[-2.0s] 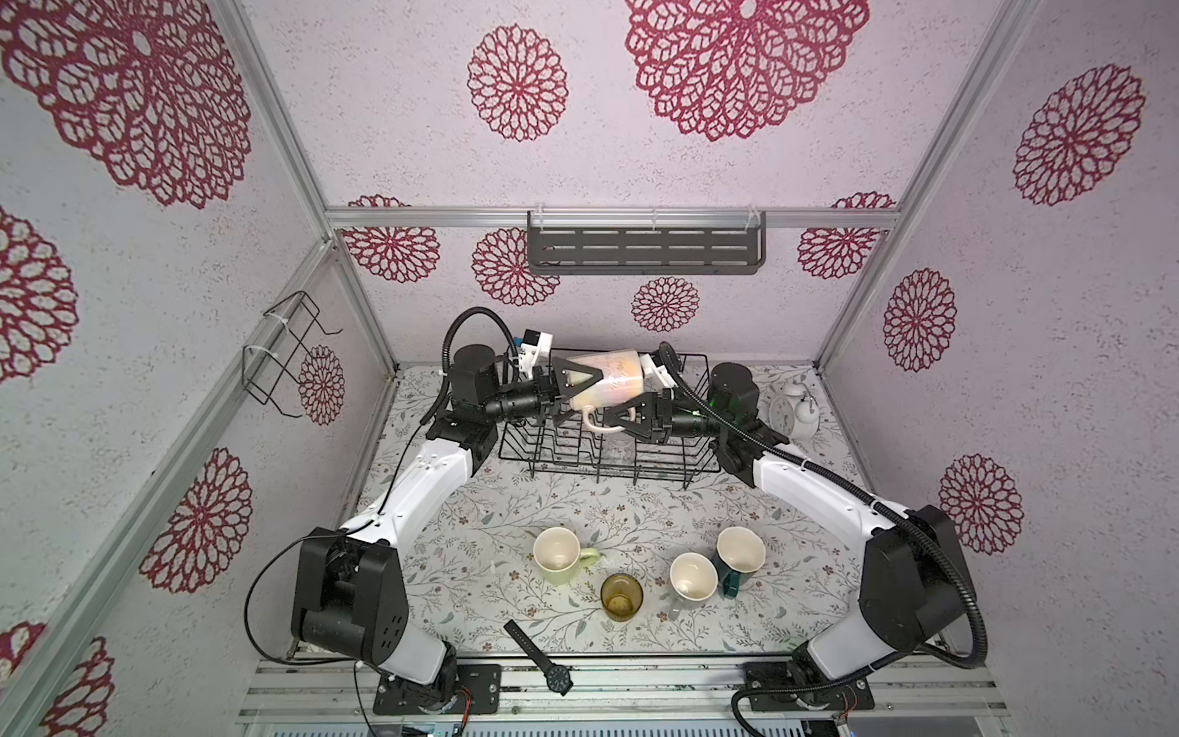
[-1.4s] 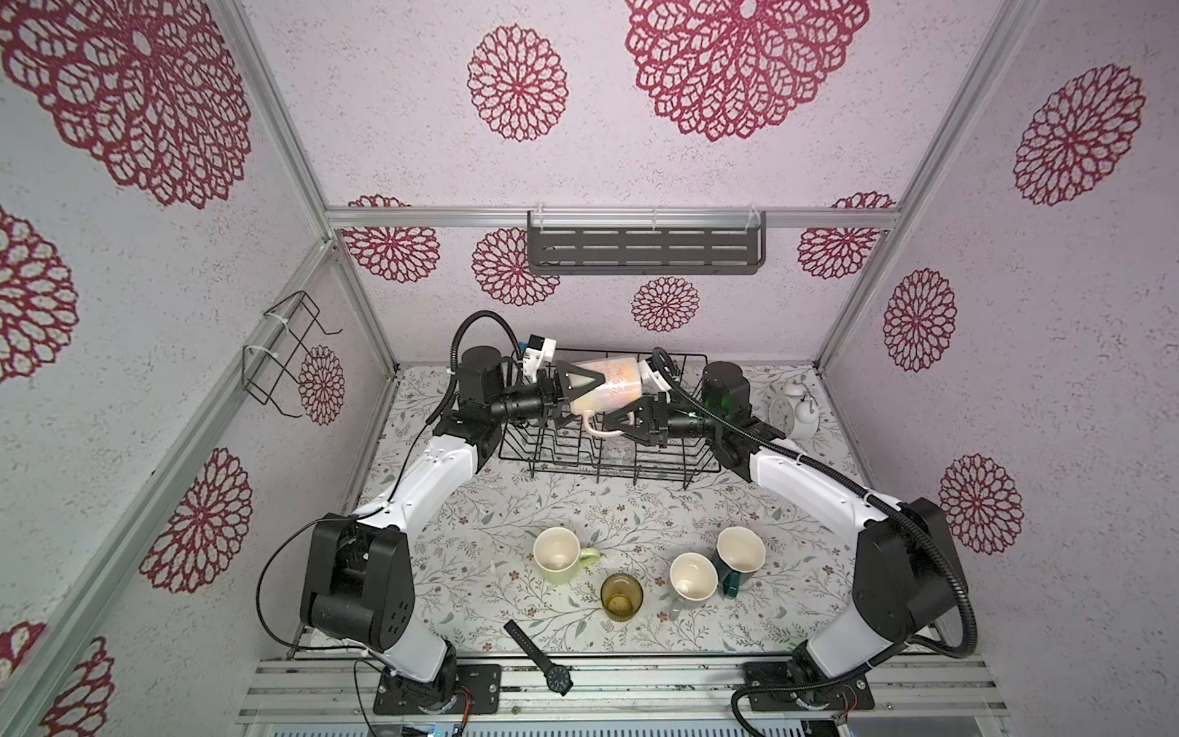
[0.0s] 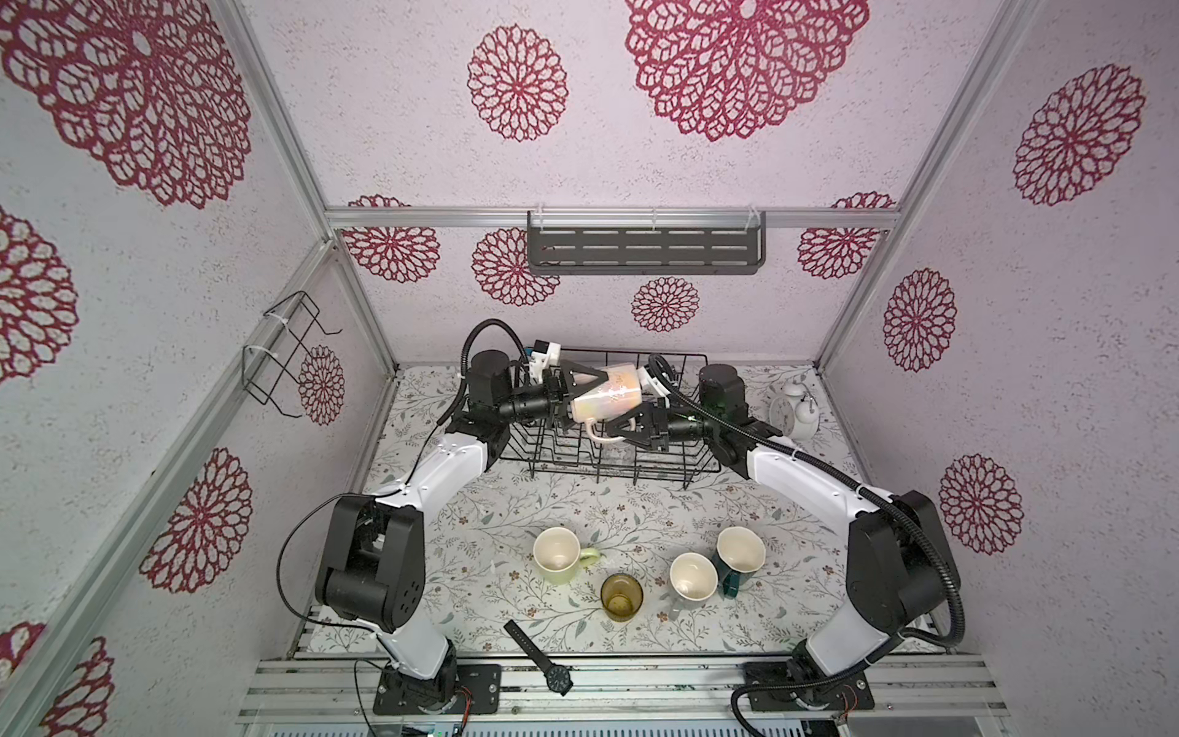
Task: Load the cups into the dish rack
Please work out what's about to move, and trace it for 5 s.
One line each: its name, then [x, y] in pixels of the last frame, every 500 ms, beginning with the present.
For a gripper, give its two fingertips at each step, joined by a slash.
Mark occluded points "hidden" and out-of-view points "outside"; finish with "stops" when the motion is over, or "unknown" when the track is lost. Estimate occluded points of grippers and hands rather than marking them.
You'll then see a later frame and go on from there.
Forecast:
robot's left gripper: [597, 402]/[605, 376] [595, 396]/[602, 371] [576, 400]/[594, 376] [568, 388]/[601, 373] [573, 402]/[606, 384] [576, 396]/[601, 365] [573, 401]/[593, 366] [579, 419]/[598, 382] [581, 426]/[598, 389] [587, 426]/[603, 387] [599, 423]/[614, 385]
robot's right gripper: [605, 429]/[606, 432] [602, 423]/[604, 427] [624, 413]/[628, 427] [664, 414]/[684, 426] [643, 427]/[666, 417] [595, 453]/[611, 423] [600, 452]/[612, 423] [597, 439]/[611, 408] [598, 436]/[604, 422] [609, 432]/[613, 423] [622, 429]/[627, 421]

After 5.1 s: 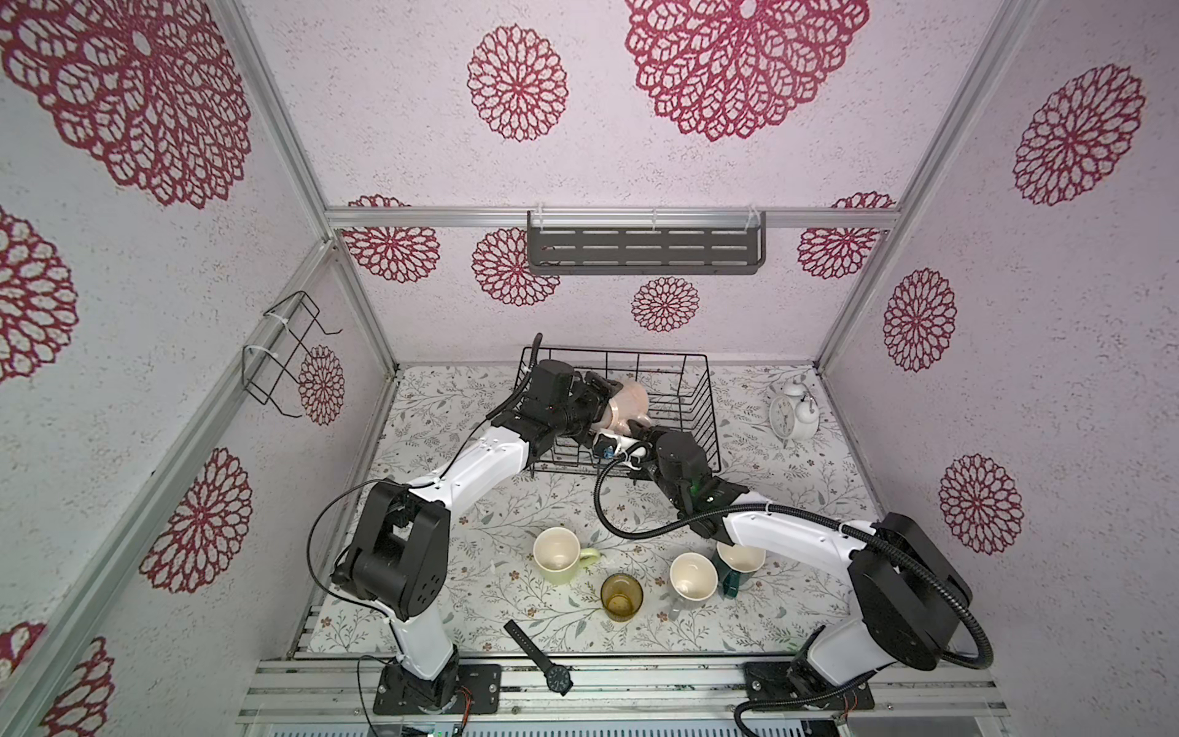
pink mug: [623, 405] [676, 405] [681, 397] [674, 387] stops
robot's left gripper: [605, 422]/[619, 384] [619, 391]/[631, 351] [566, 382]/[585, 344] [487, 408]/[516, 372] [463, 427]/[495, 392] [466, 428]/[498, 393] [468, 435]/[500, 401] [459, 439]/[494, 406] [459, 465]/[502, 440] [506, 538]/[554, 525] [513, 564]/[557, 557]
robot's right gripper: [629, 429]/[633, 421] [683, 423]/[688, 416] [690, 414]/[699, 409] [676, 400]/[685, 398] [678, 386]/[687, 385] [677, 390]/[685, 390] [675, 394]/[688, 394] [671, 387]/[695, 387] [669, 398]/[695, 386] [634, 490]/[650, 457] [638, 482]/[657, 446]

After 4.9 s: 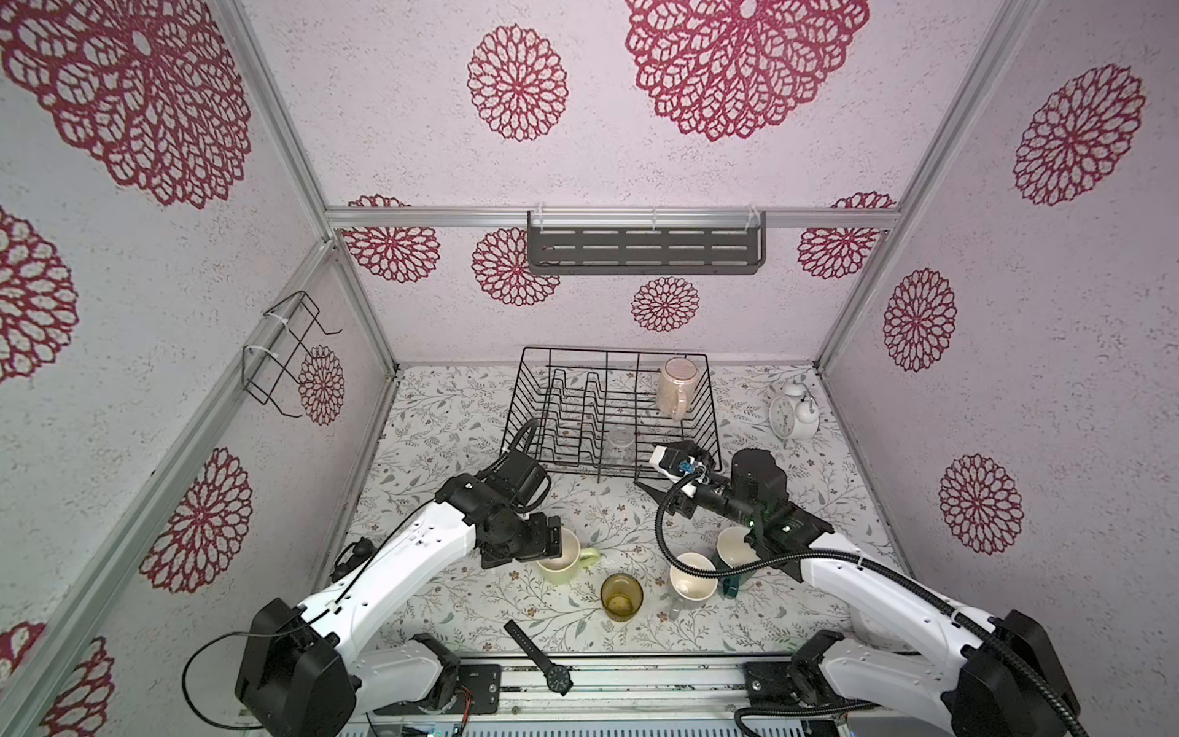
light green mug: [560, 555] [560, 555] [560, 543] [556, 481] [561, 445] [570, 436] [579, 427] [604, 412] [633, 400] [633, 395] [624, 387]
robot's left gripper: [513, 559]/[561, 551] [532, 557]/[545, 555] [535, 557]/[540, 557] [530, 481]/[535, 481] [539, 433]/[544, 435] [556, 420]/[561, 422] [556, 415]/[561, 418] [531, 406]/[577, 425] [494, 417]/[546, 428] [410, 482]/[458, 457] [407, 489]/[454, 462]
robot's right gripper: [636, 482]/[653, 446] [647, 476]/[669, 440] [654, 449]/[695, 419] [648, 429]/[677, 422] [599, 459]/[612, 473] [593, 451]/[599, 463] [591, 446]/[593, 452] [605, 435]/[608, 438] [647, 417]/[653, 417] [639, 413]/[644, 411] [631, 396]/[636, 394]

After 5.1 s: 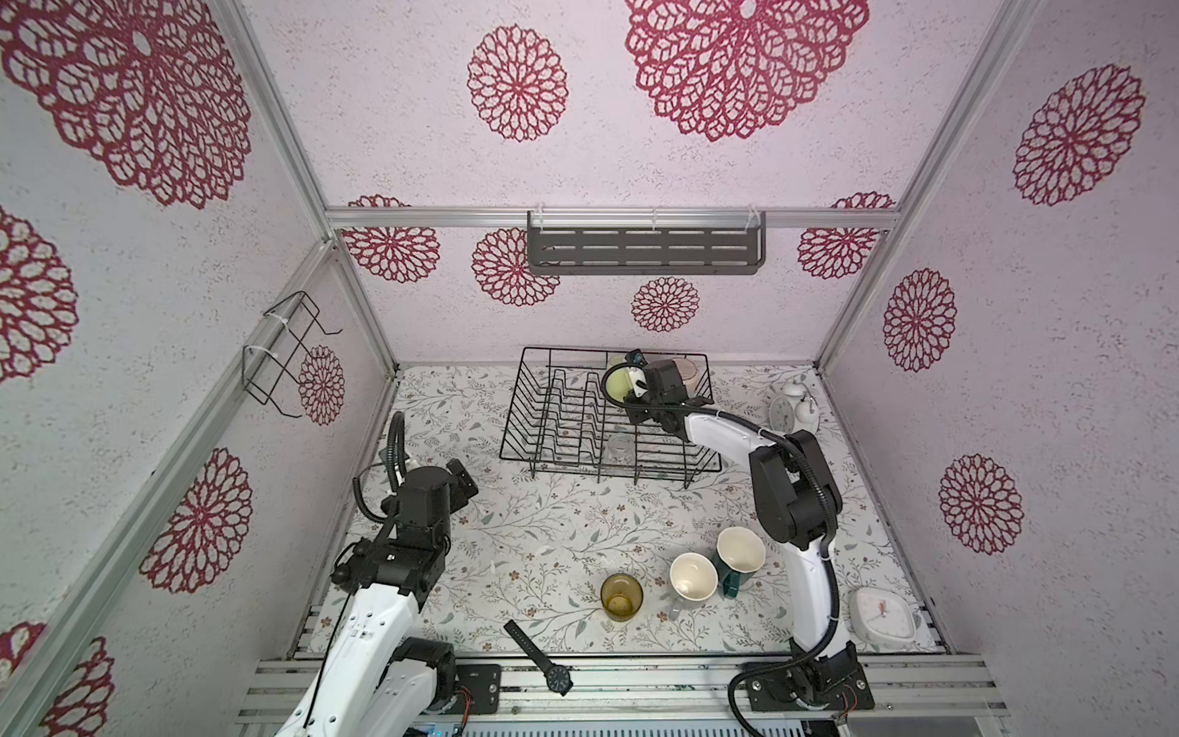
amber glass cup: [621, 595] [621, 595] [621, 595] [621, 595] [621, 595] [621, 595] [621, 595] [621, 595] [621, 595] [622, 590] [606, 526]
robot's left gripper: [409, 489]/[455, 463] [412, 489]/[458, 464] [412, 489]/[457, 463] [412, 488]/[457, 462] [411, 487]/[455, 459] [445, 476]/[489, 457] [544, 499]/[583, 509] [592, 560]/[630, 587] [587, 576]/[622, 596] [606, 591]/[608, 592] [591, 512]/[593, 513]
robot's right gripper: [630, 396]/[636, 393] [630, 397]/[635, 395] [628, 403]/[640, 399] [628, 399]/[643, 394] [637, 387]/[656, 382] [675, 436]/[719, 427] [721, 450]/[772, 454] [727, 449]/[777, 455] [728, 448]/[779, 454] [730, 446]/[781, 453] [721, 428]/[761, 442]

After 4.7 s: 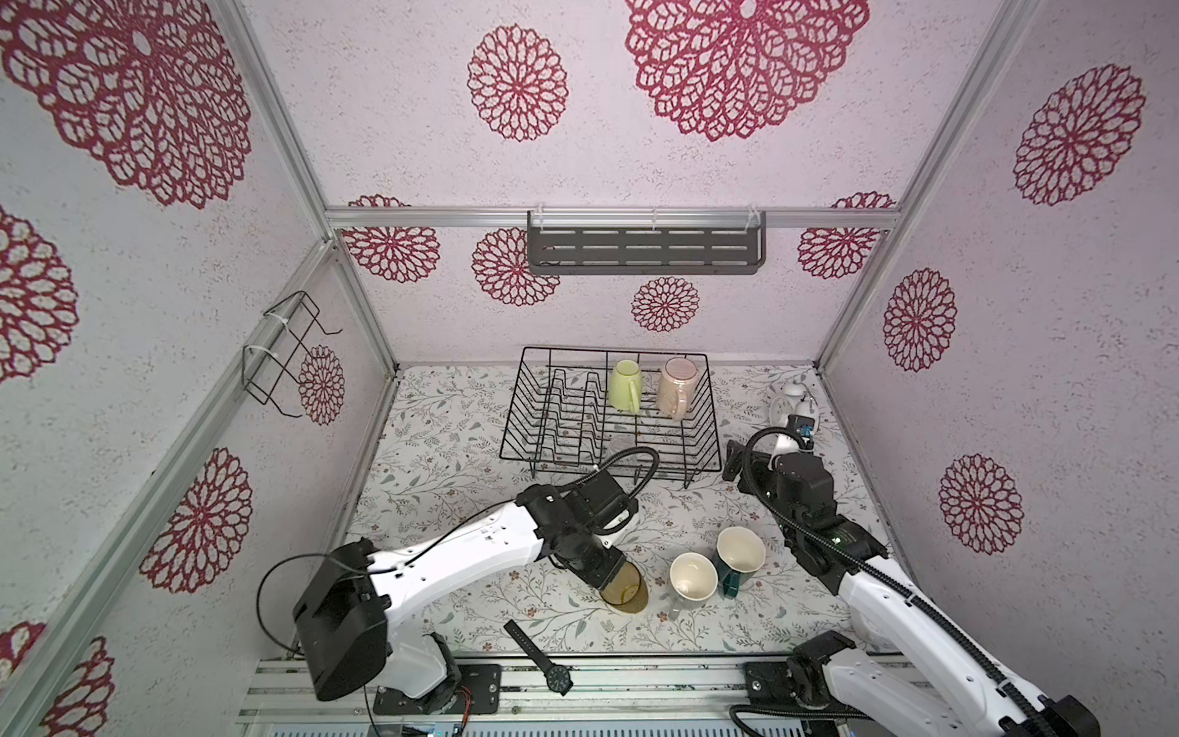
amber glass cup: [623, 588] [595, 485] [620, 440] [630, 439] [634, 439] [636, 431] [633, 409] [629, 401] [622, 412] stops
robot's left gripper: [608, 576]/[610, 578] [575, 478]/[578, 479] [600, 434]/[602, 435] [616, 430]/[618, 431] [614, 423]/[620, 426] [586, 423]/[619, 437] [515, 440]/[563, 445] [465, 462]/[517, 456] [434, 474]/[485, 460] [427, 479]/[479, 463] [425, 481]/[476, 463]
robot's right gripper: [730, 443]/[779, 454] [692, 429]/[718, 442] [649, 437]/[651, 455] [633, 420]/[628, 444] [631, 417]/[627, 437] [627, 419]/[631, 434] [623, 399]/[642, 405] [612, 396]/[637, 393] [602, 412]/[628, 405] stops

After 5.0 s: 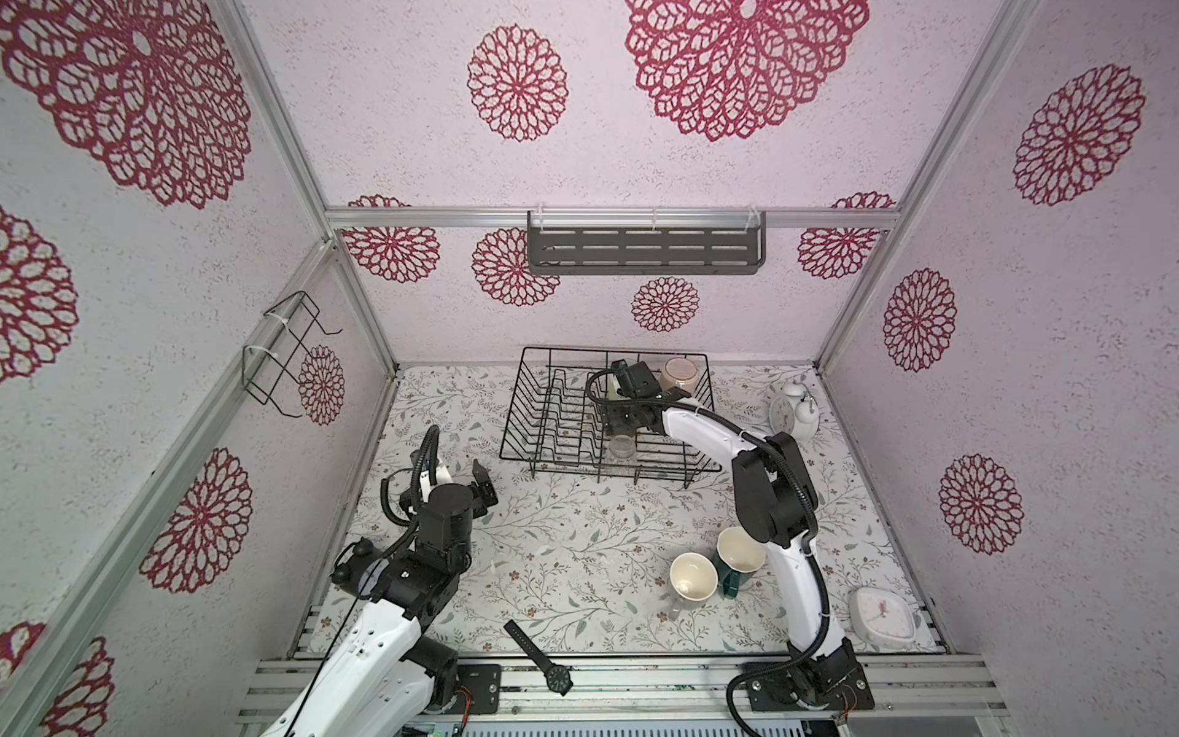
grey mug with cream interior: [691, 579] [691, 579] [691, 579] [691, 579] [691, 579] [690, 579] [678, 577] [638, 546] [618, 475] [617, 451] [615, 438]
robot's left gripper: [424, 481]/[476, 463] [423, 486]/[475, 468] [449, 467]/[499, 457] [581, 473]/[623, 501] [661, 526]/[695, 564] [657, 547]/[686, 580] [666, 563]/[670, 568] [624, 528]/[627, 530] [587, 457]/[590, 459] [600, 426]/[601, 429] [596, 417]/[598, 420]
robot's right gripper: [605, 418]/[635, 410] [603, 416]/[636, 408] [623, 400]/[661, 390] [688, 442]/[735, 436] [751, 446]/[802, 459] [769, 449]/[821, 465] [774, 450]/[827, 468] [755, 452]/[805, 463] [676, 464]/[696, 432] [641, 506]/[635, 465] [615, 476]/[609, 464]

